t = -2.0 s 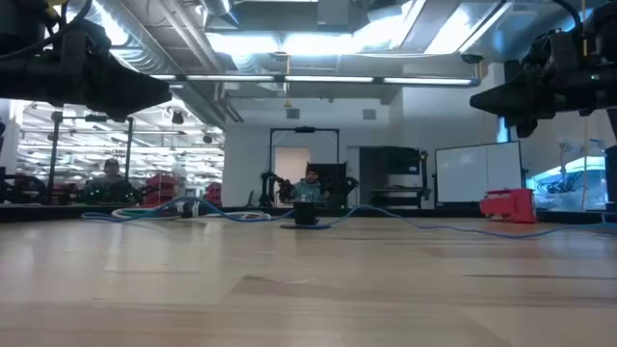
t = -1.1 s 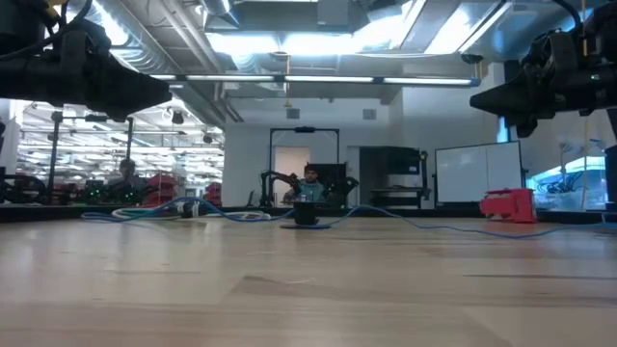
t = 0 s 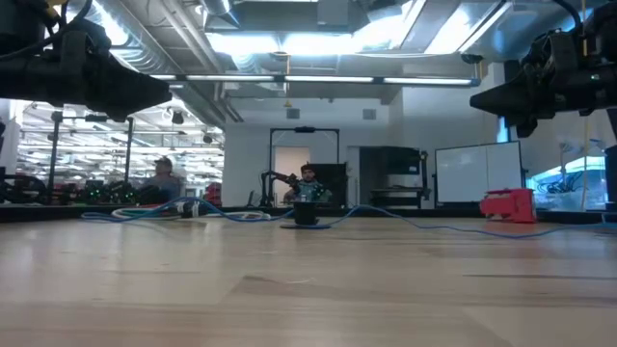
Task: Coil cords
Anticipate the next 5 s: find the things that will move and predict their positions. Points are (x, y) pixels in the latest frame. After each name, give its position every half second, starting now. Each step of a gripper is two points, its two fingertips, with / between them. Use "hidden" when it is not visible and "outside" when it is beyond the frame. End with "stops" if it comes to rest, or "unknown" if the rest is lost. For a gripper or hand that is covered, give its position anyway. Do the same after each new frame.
robot's left gripper: (174, 98)/(171, 91) (174, 98)/(171, 91) (174, 98)/(171, 91) (174, 98)/(171, 91) (174, 98)/(171, 91) (174, 99)/(171, 91) (174, 98)/(171, 91) (174, 99)/(171, 91) (174, 93)/(171, 90) (174, 78)/(172, 66) (178, 48)/(176, 35)
robot's right gripper: (470, 102)/(470, 104) (470, 102)/(470, 104) (470, 102)/(470, 104) (470, 102)/(470, 104) (470, 102)/(470, 104) (470, 102)/(470, 104) (470, 102)/(470, 104) (470, 102)/(470, 104) (470, 102)/(470, 103) (469, 96)/(468, 97) (468, 65)/(467, 71)

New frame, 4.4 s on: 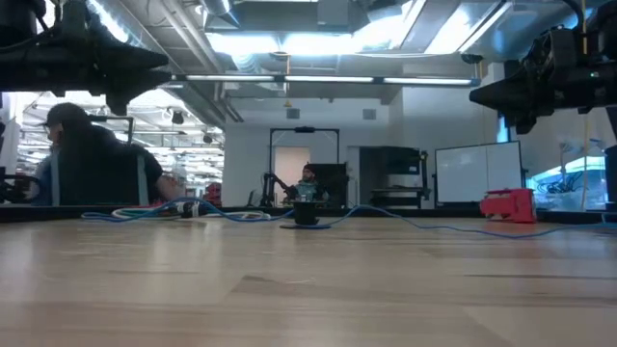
black spool: (306, 214) (306, 214) (306, 214) (306, 214) (306, 214) (306, 214) (299, 213) (293, 212) stops
robot's left gripper: (174, 77)/(171, 64) (173, 51)/(171, 37) (216, 50)/(216, 38) (230, 58)/(231, 48) (230, 65)/(231, 55) stops
robot's right gripper: (469, 95)/(469, 97) (469, 74)/(468, 78) (441, 44)/(438, 57) (375, 51)/(369, 60) (346, 173)/(338, 160) (337, 208)/(328, 192) (324, 205)/(316, 189) (319, 200)/(318, 198) (312, 190)/(309, 182) (307, 208)/(300, 186) (296, 213)/(289, 192)

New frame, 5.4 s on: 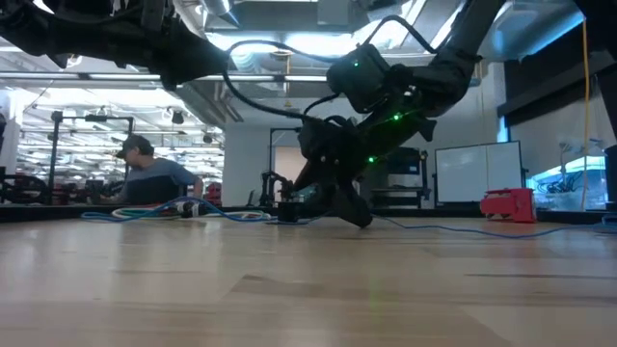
black spool: (288, 213) (292, 211) (295, 185) (292, 146) (289, 119) (284, 112) (287, 100) (292, 68) (299, 40) (308, 33) (316, 36)
blue cord: (460, 229) (458, 229) (453, 229) (437, 224) (427, 220) (425, 214) (424, 209) (435, 191) (450, 168) (459, 158) (453, 171)
robot's left gripper: (229, 67)/(231, 58) (229, 67)/(230, 58) (229, 67)/(231, 58) (254, 65)/(253, 58) (281, 95)/(282, 94) (279, 101)/(279, 100) (282, 92)/(282, 92) (283, 60)/(283, 60) (291, 43)/(291, 43) (304, 4)/(304, 4) (316, 36)/(316, 36)
robot's right gripper: (303, 214)/(297, 194) (302, 206)/(301, 202) (305, 173)/(305, 172) (307, 103)/(307, 103) (306, 100)/(306, 100) (300, 88)/(300, 88) (307, 68)/(307, 71) (431, 34)/(426, 43) (421, 3)/(419, 14) (363, 4)/(361, 12) (344, 12)/(340, 19)

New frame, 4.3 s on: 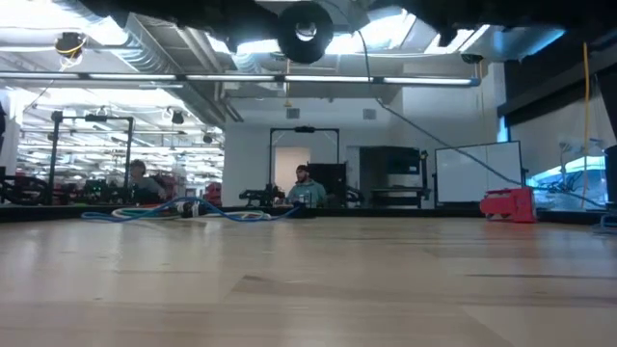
black spool: (305, 32) (313, 35) (322, 38) (325, 41) (325, 45) (322, 48) (322, 43) (323, 43) (324, 38) stops
blue cord: (461, 152) (455, 166) (450, 180) (446, 191) (444, 200) (439, 202) (434, 208) (433, 209) (435, 207) stops
robot's left gripper: (296, 27)/(296, 27) (308, 32)/(308, 32) (318, 37)/(318, 37) (316, 43)/(316, 42) (319, 34)/(319, 34) (317, 41)/(317, 41) (319, 32)/(319, 32) (319, 35)/(319, 35) (322, 26)/(322, 26) (330, 22)/(330, 22) (330, 22)/(330, 22)
robot's right gripper: outside/(393, 2) outside (342, 23)/(339, 29) (344, 23)/(342, 28) (345, 18)/(342, 24) (341, 35)/(340, 39) (344, 24)/(342, 28) (347, 15)/(344, 19) (340, 31)/(337, 34) (339, 37)/(338, 37) (336, 31)/(336, 32)

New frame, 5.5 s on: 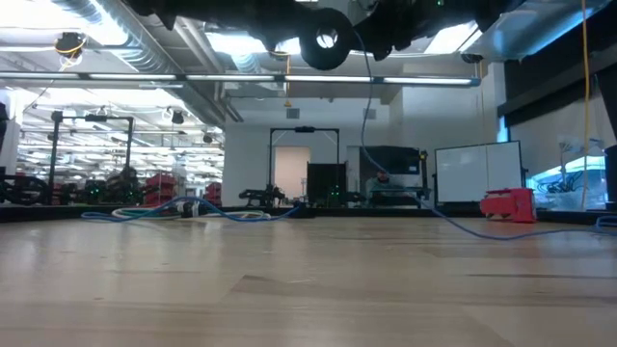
black spool: (326, 39) (355, 12) (365, 4) hidden hidden hidden hidden hidden hidden hidden hidden
blue cord: (433, 208) (466, 175) (482, 169) (501, 145) (517, 147) (508, 155) (488, 177) (491, 163) (486, 175) (456, 196) (456, 179)
robot's left gripper: (330, 24)/(330, 24) (323, 49)/(325, 42) (358, 65)/(363, 55) (408, 67)/(417, 54) (417, 61)/(426, 47) (424, 41)/(434, 25) (413, 74)/(423, 62) (412, 72)/(422, 62) (419, 56)/(423, 52) (363, 68)/(364, 68) (322, 25)/(322, 25)
robot's right gripper: (337, 37)/(337, 37) (368, 6)/(368, 6) outside outside outside outside outside outside outside outside outside

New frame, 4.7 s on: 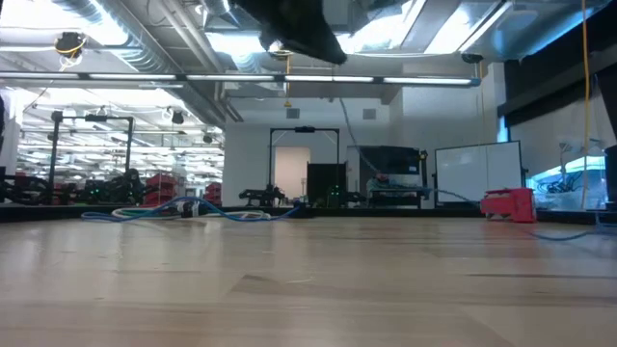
black spool: hidden hidden (380, 2) (363, 38) hidden hidden hidden hidden hidden (370, 37) (345, 66)
blue cord: (445, 192) (463, 170) (472, 179) (487, 185) (482, 203) (477, 221) (479, 218) (476, 202) (457, 202) (449, 200) (451, 216)
robot's left gripper: (341, 58)/(342, 58) (315, 21)/(315, 21) (312, 1)/(313, 1) outside outside (398, 20)/(398, 20) (394, 30)/(395, 30) (389, 49)/(389, 49) (319, 80)/(320, 80) (301, 46)/(301, 46) (339, 35)/(339, 34)
robot's right gripper: outside outside outside (376, 33)/(376, 33) (371, 21)/(371, 21) outside outside outside outside (382, 55)/(382, 55) (354, 78)/(355, 78)

